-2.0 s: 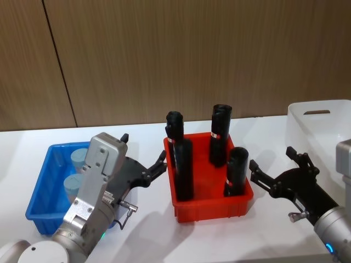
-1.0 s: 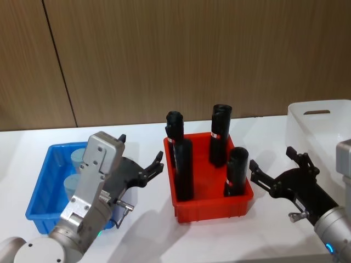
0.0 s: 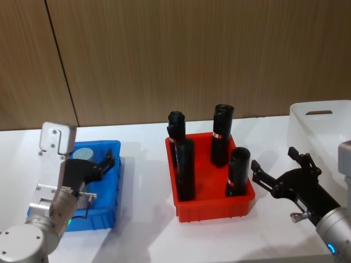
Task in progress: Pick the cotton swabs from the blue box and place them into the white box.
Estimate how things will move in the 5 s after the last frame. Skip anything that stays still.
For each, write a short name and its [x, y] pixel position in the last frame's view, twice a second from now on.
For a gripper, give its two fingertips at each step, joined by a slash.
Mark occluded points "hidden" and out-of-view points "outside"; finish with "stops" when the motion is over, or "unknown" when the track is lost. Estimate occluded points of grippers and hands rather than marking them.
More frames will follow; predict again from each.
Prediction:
cotton swab jar with blue lid: [77, 192] [77, 192] [77, 192] [77, 192] [77, 192] [76, 191] [76, 182] [84, 161] [100, 146] [127, 141] [154, 143]
robot's left gripper: [71, 150]/[107, 156] [53, 166]/[89, 167] [51, 178]/[86, 178] [56, 186]/[89, 185] [60, 188]/[93, 188] [64, 188]/[86, 188] [64, 179]/[85, 179] [69, 156]/[92, 158] [88, 140]/[110, 145] [116, 132]/[136, 139] [148, 133]/[166, 143]

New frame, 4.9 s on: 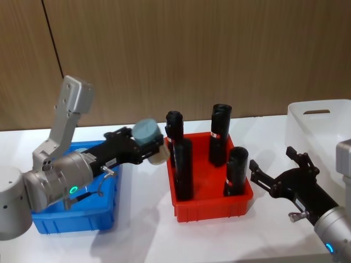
cotton swab jar with blue lid: [151, 142] [168, 149] [178, 153] stops
robot's left gripper: [142, 132]/[160, 141] [166, 140]/[182, 151] [169, 143]/[184, 154] stops
robot's right gripper: [252, 162]/[287, 149] [252, 162]/[287, 149] [252, 162]/[287, 149] [252, 162]/[287, 149] [244, 164]/[278, 148] [227, 170]/[256, 149] [210, 176]/[234, 152] [197, 177]/[219, 152] [181, 176]/[203, 150] [169, 174]/[190, 147] [162, 173]/[182, 147]

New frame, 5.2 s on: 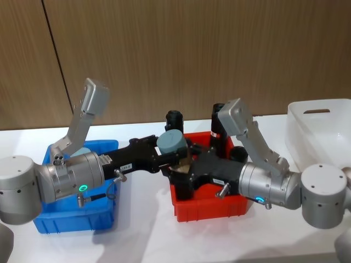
cotton swab jar with blue lid: [175, 153] [174, 153] [183, 149] [212, 139] [251, 118] [287, 102] [326, 102] [350, 121] [349, 167] stops
robot's left gripper: [170, 142]/[184, 153] [169, 141]/[185, 155] [166, 140]/[187, 157] [166, 140]/[187, 157] [166, 140]/[187, 157] [166, 140]/[187, 157] [166, 140]/[187, 157] [166, 140]/[187, 157] [166, 140]/[187, 157] [162, 142]/[185, 160] [153, 143]/[180, 162]
robot's right gripper: [162, 169]/[178, 148] [162, 167]/[175, 150] [167, 164]/[180, 147] [195, 151]/[210, 136] [234, 130]/[250, 118] [273, 111]/[291, 101] [310, 106]/[330, 100] [339, 115]/outside [342, 121]/outside [329, 125]/outside [306, 135]/[339, 127]

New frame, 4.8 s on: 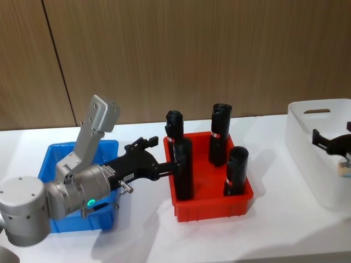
robot's left gripper: [157, 143]/[182, 161] [148, 143]/[177, 162] [139, 142]/[171, 160] [128, 140]/[163, 157] stops
robot's right gripper: [316, 131]/[349, 123] [292, 141]/[325, 132] [270, 152]/[304, 141] [254, 161]/[289, 148] [252, 162]/[287, 149] [252, 162]/[288, 149] [247, 170]/[281, 157] [238, 175]/[268, 161] [229, 172]/[257, 159] [226, 167]/[254, 155] [229, 162]/[248, 154]

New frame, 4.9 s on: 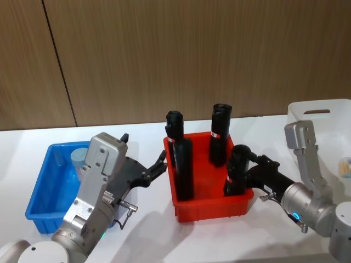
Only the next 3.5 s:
black roll with red label: [236, 174] [237, 170] [243, 146] [272, 111] [306, 94] [328, 94] [330, 111] [323, 133]
robot's right gripper: [228, 163]/[249, 154] [232, 158]/[245, 152] [237, 131]/[249, 126] [266, 92]/[279, 87] [309, 69]/[324, 66] [328, 74]/[342, 72] [326, 89]/[344, 87] [320, 91]/outside

